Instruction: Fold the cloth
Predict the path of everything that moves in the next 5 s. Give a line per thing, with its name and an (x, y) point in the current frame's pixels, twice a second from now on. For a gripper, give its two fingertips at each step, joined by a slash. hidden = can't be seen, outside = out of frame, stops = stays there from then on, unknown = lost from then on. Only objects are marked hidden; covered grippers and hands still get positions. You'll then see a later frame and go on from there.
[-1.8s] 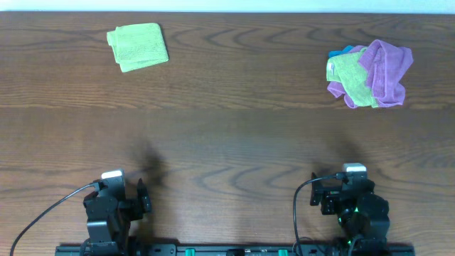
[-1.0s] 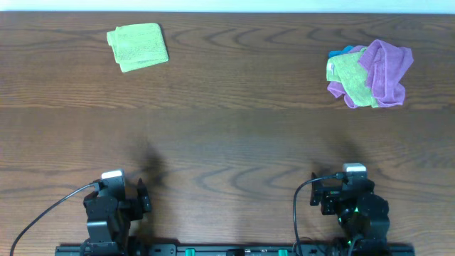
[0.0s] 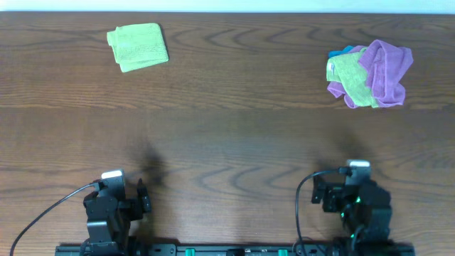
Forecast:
purple cloth: (386, 71) (386, 71) (386, 71) (386, 71) (386, 71) (387, 66) (388, 58) (382, 55) (351, 72) (309, 100) (283, 111)
robot's right gripper: (316, 173)/(353, 174) (361, 112)/(402, 123) (378, 67)/(416, 78) (372, 59)/(407, 67) (375, 61)/(404, 68) (380, 67)/(386, 68) (399, 48)/(399, 48) (387, 50)/(387, 50) (347, 69)/(347, 69) (309, 100)/(309, 100) (280, 105)/(280, 105)

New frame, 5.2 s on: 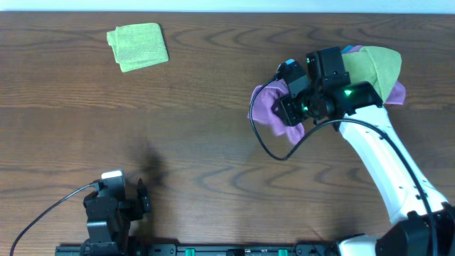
purple cloth: (277, 110) (275, 117) (272, 124) (272, 124) (275, 119) (265, 118) (231, 142) (219, 120) (218, 113) stops
robot's right gripper: (271, 111)/(287, 102) (268, 117)/(298, 101) (271, 123)/(297, 109) (272, 114)/(295, 102) (281, 108)/(281, 108) (266, 115)/(266, 115) (235, 143)/(235, 143) (258, 106)/(290, 86) (247, 103)/(266, 93) (250, 105)/(264, 101) (250, 113)/(262, 110)

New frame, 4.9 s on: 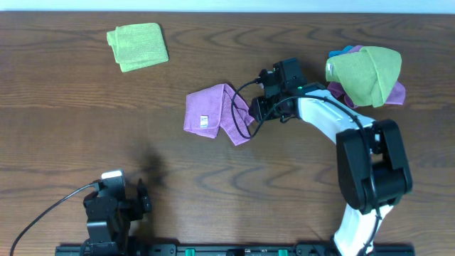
purple cloth: (218, 113) (218, 113) (218, 113) (218, 113) (225, 114) (247, 119) (256, 118) (256, 107) (256, 103) stops
robot's right gripper: (250, 112)/(262, 110) (250, 116)/(261, 114) (249, 117)/(258, 115) (250, 118)/(250, 118) (255, 98)/(255, 98) (265, 97)/(265, 97) (269, 81)/(269, 81) (274, 56)/(277, 55) (285, 91)/(308, 89) (293, 110)/(311, 114) (295, 118)/(299, 120)

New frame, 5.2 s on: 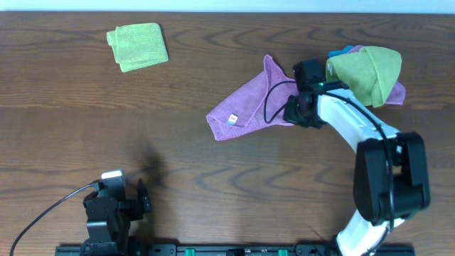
purple cloth: (257, 102) (280, 136) (289, 144) (289, 146) (288, 150) (288, 150) (288, 149) (290, 149) (298, 155) (307, 168) (310, 169)
robot's left gripper: (106, 187)/(141, 182) (106, 187)/(141, 182) (106, 187)/(141, 182) (106, 187)/(141, 182) (106, 187)/(141, 182) (123, 183)/(157, 181) (145, 182)/(175, 186) (142, 165)/(173, 167) (165, 148)/(189, 141) (171, 143)/(192, 133) (171, 141)/(192, 132)
robot's right gripper: (297, 119)/(297, 119) (310, 95)/(313, 96) (314, 119)/(337, 123) (304, 127)/(327, 126) (293, 127)/(311, 127) (294, 119)/(309, 122) (304, 120)/(304, 120) (321, 124)/(321, 124) (350, 173)/(350, 173) (339, 175)/(363, 184) (291, 140)/(315, 138)

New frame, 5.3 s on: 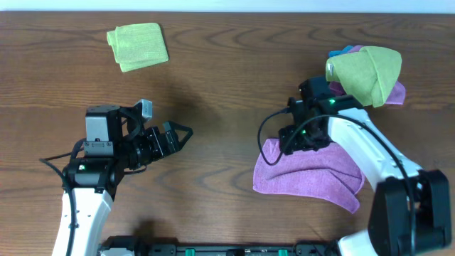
purple cloth: (311, 170) (299, 168) (287, 166) (275, 155) (265, 141) stops
robot's left gripper: (170, 141)/(191, 131) (170, 141)/(191, 132) (168, 140)/(190, 131) (168, 142)/(190, 132) (168, 144)/(190, 134) (168, 152)/(190, 140) (178, 160)/(195, 147) (202, 165)/(218, 151) (214, 165)/(229, 150) (225, 165)/(231, 159) (225, 161)/(225, 160)
robot's right gripper: (280, 149)/(302, 144) (275, 148)/(290, 144) (261, 134)/(261, 134) (235, 97)/(235, 97) (216, 92)/(245, 80) (259, 112)/(295, 102) (301, 166)/(337, 164) (290, 164)/(322, 167) (290, 161)/(320, 165) (288, 163)/(317, 166) (290, 165)/(321, 173)

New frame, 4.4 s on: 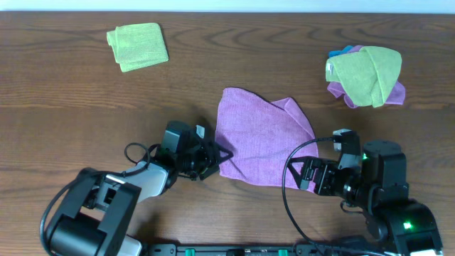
purple cloth: (266, 141) (266, 141) (255, 142) (251, 144) (251, 144) (251, 142) (250, 127) (250, 138) (247, 126) (246, 123) (246, 121)
robot's left gripper: (223, 165)/(233, 156) (226, 162)/(227, 162) (212, 157)/(213, 156) (210, 158)/(210, 158) (210, 163)/(211, 163) (212, 161)/(213, 161) (211, 140)/(211, 140) (205, 158)/(205, 158) (202, 135)/(202, 135) (201, 124)/(202, 123) (203, 110)/(204, 110)
robot's right gripper: (288, 161)/(317, 165) (291, 166)/(322, 173) (291, 164)/(318, 176) (283, 183)/(305, 195) (278, 183)/(291, 191) (286, 180)/(286, 180) (290, 140)/(290, 140) (295, 166)/(295, 166) (294, 135)/(294, 135) (290, 124)/(290, 124) (289, 118)/(289, 118)

